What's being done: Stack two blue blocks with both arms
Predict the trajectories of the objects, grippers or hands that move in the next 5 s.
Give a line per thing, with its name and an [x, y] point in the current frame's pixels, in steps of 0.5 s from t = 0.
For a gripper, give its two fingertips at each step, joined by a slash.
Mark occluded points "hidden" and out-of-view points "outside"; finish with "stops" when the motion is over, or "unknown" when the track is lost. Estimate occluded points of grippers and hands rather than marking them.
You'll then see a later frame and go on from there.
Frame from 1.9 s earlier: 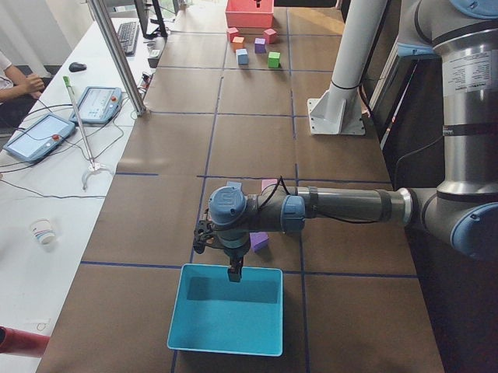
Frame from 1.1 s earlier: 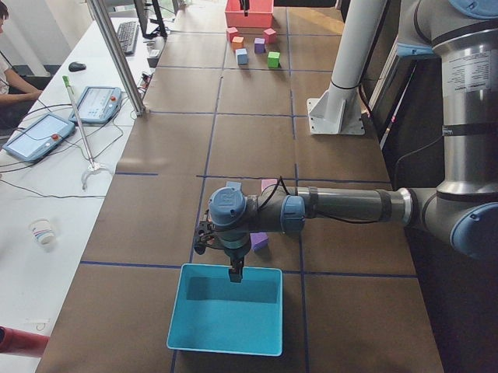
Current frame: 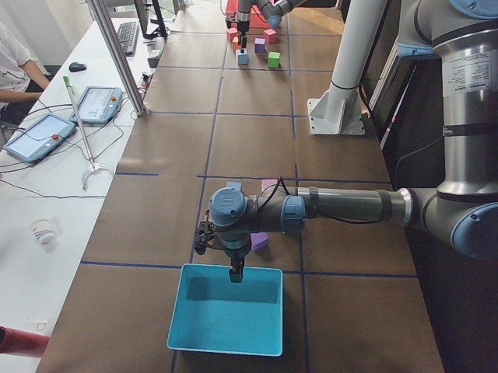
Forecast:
blue block: [242, 57] [240, 57] [238, 58] [235, 72] [231, 99] [233, 107] [235, 111] stops
robot's left gripper: [240, 277]/[244, 249] [241, 278]/[245, 249] [241, 278]/[245, 249] [241, 278]/[245, 249] [241, 277]/[245, 249] [241, 277]/[245, 249] [240, 277]/[244, 249] [234, 271]/[240, 243] [214, 255]/[223, 229] [203, 231]/[210, 206] [214, 206]/[221, 185]
robot's right gripper: [242, 54]/[240, 47] [246, 60]/[243, 53] [245, 63]/[243, 57] [237, 75]/[236, 70] [235, 108]/[236, 101] [239, 116]/[241, 109] [237, 116]/[240, 105] [221, 84]/[223, 74] [224, 31]/[222, 24] [250, 6]/[245, 0] [260, 1]/outside

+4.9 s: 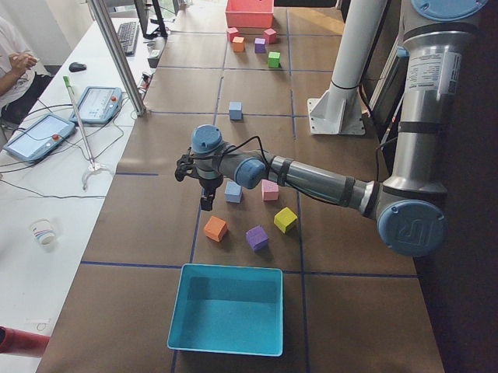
blue block: [233, 192] [233, 192] [233, 192] [233, 192] [233, 192] [232, 160] [231, 122] [230, 97] [232, 99] stops
robot's left gripper: [210, 209]/[218, 188] [221, 201]/[226, 183] [228, 200]/[233, 182] [230, 205]/[235, 188] [231, 203]/[234, 191] [225, 166]/[227, 156] [221, 117]/[223, 108] [231, 105]/[232, 98] [234, 108]/[235, 101] [233, 111]/[234, 102] [227, 105]/[229, 93]

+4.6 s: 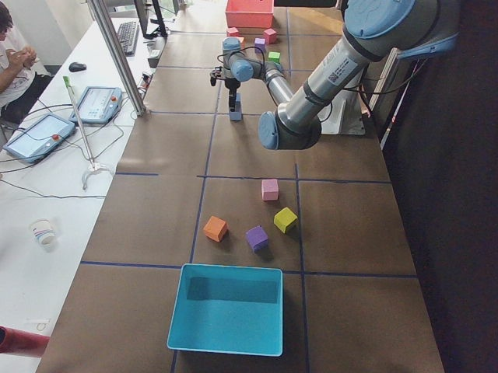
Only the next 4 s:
robot's left gripper: [233, 111]/[234, 101] [224, 105]/[226, 92] [200, 145]/[209, 130] [203, 218]/[213, 196] [231, 258]/[238, 232] [239, 272]/[245, 246] [242, 276]/[248, 249] stops

